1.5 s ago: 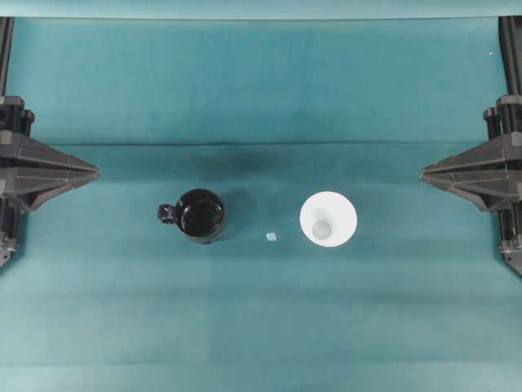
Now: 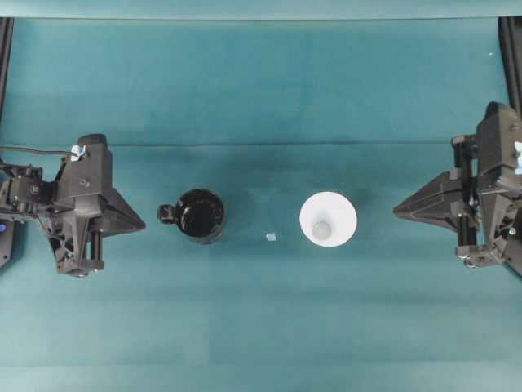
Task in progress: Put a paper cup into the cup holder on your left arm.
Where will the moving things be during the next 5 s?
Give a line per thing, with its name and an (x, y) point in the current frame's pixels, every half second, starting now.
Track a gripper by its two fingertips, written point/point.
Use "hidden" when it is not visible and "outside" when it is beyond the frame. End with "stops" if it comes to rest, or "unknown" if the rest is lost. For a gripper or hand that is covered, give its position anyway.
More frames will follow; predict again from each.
black cup holder with handle: (197, 216) (197, 216) (197, 216) (197, 216) (198, 216) (199, 217) (207, 215) (228, 215) (249, 218) (265, 222) (266, 221)
robot's left gripper: (145, 223)/(145, 224) (140, 198)/(141, 248) (156, 195)/(157, 245) (172, 190)/(171, 240) (173, 190)/(172, 238) (173, 205)/(173, 222) (183, 202)/(183, 219) (220, 195)/(220, 213) (238, 198)/(238, 216) (243, 209)/(242, 226) (244, 207)/(244, 224)

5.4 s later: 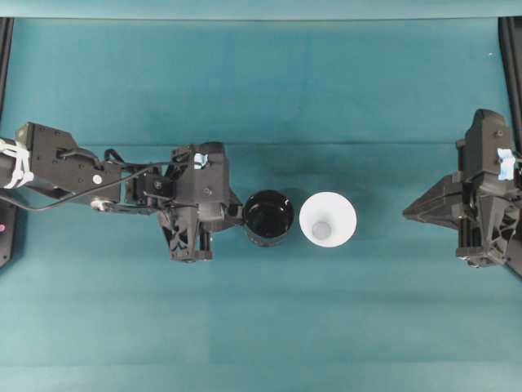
white paper cup: (328, 219) (328, 219) (328, 219) (328, 219) (328, 219) (328, 219) (328, 219) (328, 219) (331, 221) (344, 227) (344, 226)
robot's left gripper: (243, 205)/(243, 222) (244, 208)/(244, 225) (243, 193)/(243, 239) (241, 196)/(241, 240) (217, 193)/(216, 238) (203, 199)/(203, 244) stops
robot's right gripper: (409, 215)/(409, 212) (409, 214)/(409, 211) (409, 213)/(409, 209) (408, 213)/(408, 209) (379, 209)/(388, 175) (321, 212)/(337, 162) (320, 210)/(336, 161) (327, 222)/(343, 174) (335, 216)/(343, 189) (345, 205)/(346, 205) (348, 205)/(348, 204)

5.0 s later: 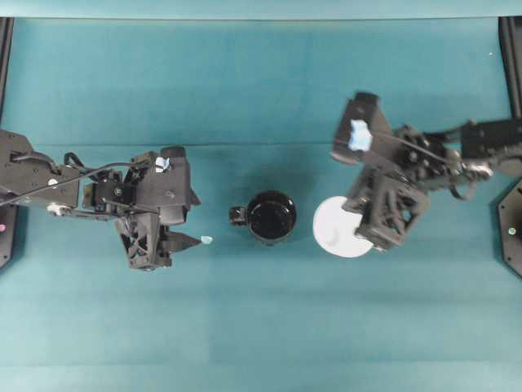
white paper cup: (344, 226) (302, 211) (275, 205) (276, 203) (278, 204) (279, 209) (279, 214) (282, 217) stops
robot's right gripper: (348, 205)/(348, 205) (300, 184)/(300, 184) (280, 180)/(280, 180) (279, 176)/(279, 176) (285, 180)/(285, 180) (287, 187)/(287, 187) (289, 191)/(289, 191) (284, 201)/(287, 193) (281, 220)/(298, 174) (280, 210)/(298, 163) (292, 205)/(308, 154)

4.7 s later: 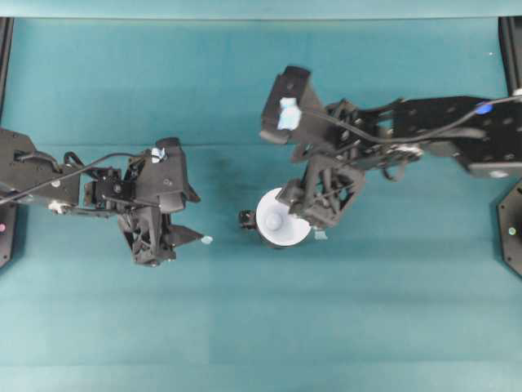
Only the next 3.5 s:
robot's left gripper: (200, 196)/(203, 238) (199, 196)/(203, 238) (198, 197)/(202, 238) (196, 197)/(200, 239) (196, 197)/(200, 239) (195, 199)/(199, 241) (192, 204)/(195, 245) (202, 201)/(205, 243)
robot's right gripper: (280, 205)/(297, 156) (312, 219)/(322, 166) (327, 223)/(331, 167) (329, 224)/(333, 167) (356, 236)/(358, 181) (354, 239)/(355, 185) (353, 244)/(356, 191) (350, 243)/(352, 190)

